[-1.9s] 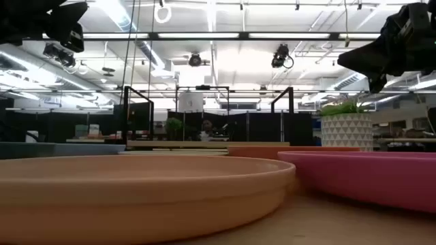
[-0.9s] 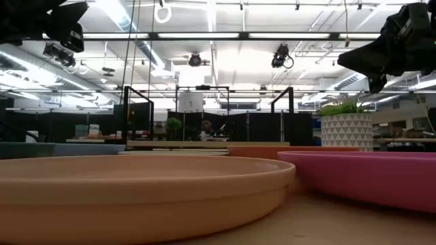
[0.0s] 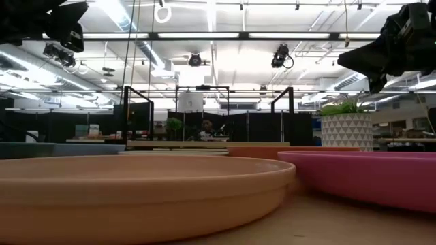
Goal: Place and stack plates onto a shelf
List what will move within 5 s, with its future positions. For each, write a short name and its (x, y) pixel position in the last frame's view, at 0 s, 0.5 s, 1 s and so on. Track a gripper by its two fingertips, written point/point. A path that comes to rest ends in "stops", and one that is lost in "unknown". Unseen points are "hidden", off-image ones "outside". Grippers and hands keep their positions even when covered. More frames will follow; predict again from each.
red-orange plate: (293, 159) (293, 159) (293, 159) (293, 159) (293, 159) (293, 159) (290, 153) (271, 127) (242, 109) (245, 125) (245, 132)
robot's left gripper: (85, 6)/outside (85, 6)/outside outside outside (107, 31)/(104, 22) (107, 30)/(104, 22) (107, 27)/(104, 18) (105, 22)/(100, 12) (103, 21)/(99, 11) (106, 40)/(102, 33) (107, 40)/(103, 32)
robot's right gripper: (337, 60)/(336, 63) (337, 60)/(336, 63) (339, 41)/(337, 45) (329, 82)/(328, 84) (342, 125)/(332, 123) (367, 151)/(342, 143) (352, 162)/(343, 159) (323, 130)/(320, 129) (263, 120)/(263, 120) (252, 128)/(251, 128) (255, 131)/(254, 130)

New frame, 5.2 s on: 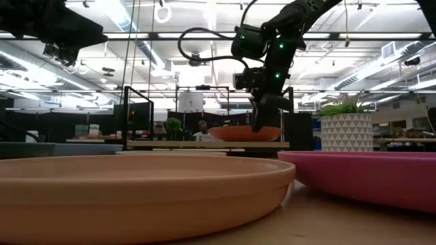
peach plate: hidden hidden hidden hidden hidden hidden (275, 126) (236, 97) (184, 83) (164, 102) (168, 116)
robot's left gripper: (107, 38)/(103, 30) (107, 42)/(102, 35) (106, 45)/(102, 38) (106, 44)/(102, 38) (106, 44)/(102, 37) (107, 43)/(102, 36) (107, 39)/(103, 32) (109, 41)/(105, 33) (118, 54)/(115, 46) (113, 48)/(108, 39) (113, 49)/(108, 41)
robot's right gripper: (255, 131)/(254, 130) (263, 121)/(261, 120) (302, 133)/(299, 133) (352, 158)/(350, 156) (354, 150)/(355, 148) (359, 161)/(358, 161) (329, 131)/(329, 131) (251, 79)/(250, 79) (196, 84)/(195, 84) (174, 106)/(174, 106) (176, 116)/(176, 116)

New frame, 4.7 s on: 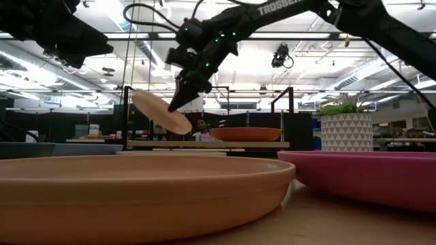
peach plate: (162, 112) (173, 119) (183, 126) (181, 136) stops
pink plate: (385, 179) (385, 179) (385, 179) (385, 179) (385, 179) (385, 179) (385, 179) (383, 179) (376, 177) (347, 169) (305, 161)
robot's left gripper: (113, 49)/(108, 40) (114, 45)/(109, 36) (115, 32)/(110, 22) (114, 37)/(108, 29) (108, 54)/(103, 47) (102, 63)/(96, 55) (97, 74)/(91, 68) (103, 76)/(99, 71) (108, 60)/(101, 57) (105, 38)/(95, 32) (126, 63)/(120, 61)
robot's right gripper: (169, 109)/(169, 109) (181, 119)/(181, 119) (191, 125)/(191, 124) (189, 124)/(189, 123) (184, 110)/(182, 110) (197, 116)/(195, 116) (287, 103)/(280, 103) (330, 139)/(318, 138) (327, 155)/(316, 154) (295, 154)/(294, 154) (280, 153)/(280, 153)

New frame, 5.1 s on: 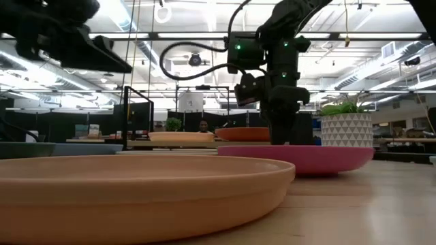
pink plate: (296, 159) (293, 157) (292, 159) (291, 161) (291, 161) (290, 161) (289, 152) (278, 127) (236, 107) (240, 107) (246, 117)
blue plate: (66, 155) (66, 155) (65, 155) (65, 155) (65, 155) (65, 155) (62, 155) (56, 155) stops
cream plate: (171, 159) (171, 159) (169, 159) (168, 159) (168, 159) (168, 159) (165, 159) (159, 159) stops
robot's left gripper: (133, 70)/(126, 70) (164, 85)/(158, 87) (191, 102)/(182, 106) (225, 125)/(216, 131) (242, 131)/(231, 140) (234, 150)/(221, 160) (244, 156)/(233, 165) (247, 123)/(247, 123) (209, 102)/(208, 102) (233, 96)/(233, 96) (238, 122)/(238, 122)
robot's right gripper: (277, 153)/(277, 153) (277, 153)/(277, 153) (270, 147)/(270, 147) (284, 128)/(283, 127) (320, 137)/(320, 136) (328, 130)/(327, 128) (314, 118)/(313, 116) (318, 118)/(319, 115) (324, 111)/(326, 109) (326, 115)/(328, 114) (329, 117)/(330, 116)

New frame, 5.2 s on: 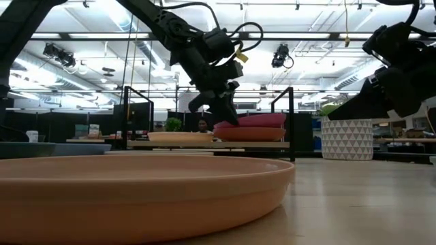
blue plate: (56, 155) (56, 155) (56, 155) (56, 155) (56, 155) (54, 145) (57, 148) (60, 155) (63, 155) (67, 155) (67, 155)
robot's left gripper: (239, 124)/(239, 124) (241, 115)/(239, 119) (211, 120)/(209, 118) (158, 126)/(156, 126) (108, 136)/(108, 138) (83, 152)/(85, 154) (76, 147)/(79, 148) (87, 135)/(91, 133) (75, 154)/(78, 156) (93, 128)/(96, 129) (75, 148)/(77, 152)
robot's right gripper: (329, 117)/(330, 116) (329, 118)/(330, 117) (329, 118)/(329, 115) (309, 111)/(309, 108) (308, 114)/(307, 111) (300, 116)/(299, 113) (293, 118)/(292, 115) (291, 115)/(290, 113) (289, 114)/(288, 112) (289, 115)/(288, 112) (293, 119)/(291, 117)

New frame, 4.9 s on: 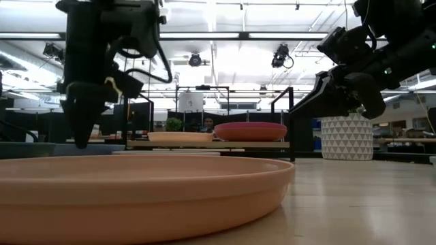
blue plate: (67, 155) (67, 155) (124, 92) (208, 70) (234, 98) (244, 112) (251, 120) (251, 124) stops
robot's left gripper: (79, 146)/(81, 149) (70, 154)/(70, 154) (109, 76)/(109, 75) (220, 49)/(220, 49) (216, 113)/(216, 113) (232, 109)/(232, 109) (234, 113)/(232, 115) (211, 111)/(210, 109) (201, 131)/(203, 131) (211, 139)/(215, 141) (199, 158)/(202, 161)
robot's right gripper: (291, 116)/(290, 114) (293, 118)/(292, 116) (297, 120)/(296, 118) (310, 122)/(308, 121) (325, 117)/(324, 117) (325, 117)/(323, 116) (327, 120)/(325, 119) (323, 119)/(322, 117) (307, 114)/(306, 111) stops

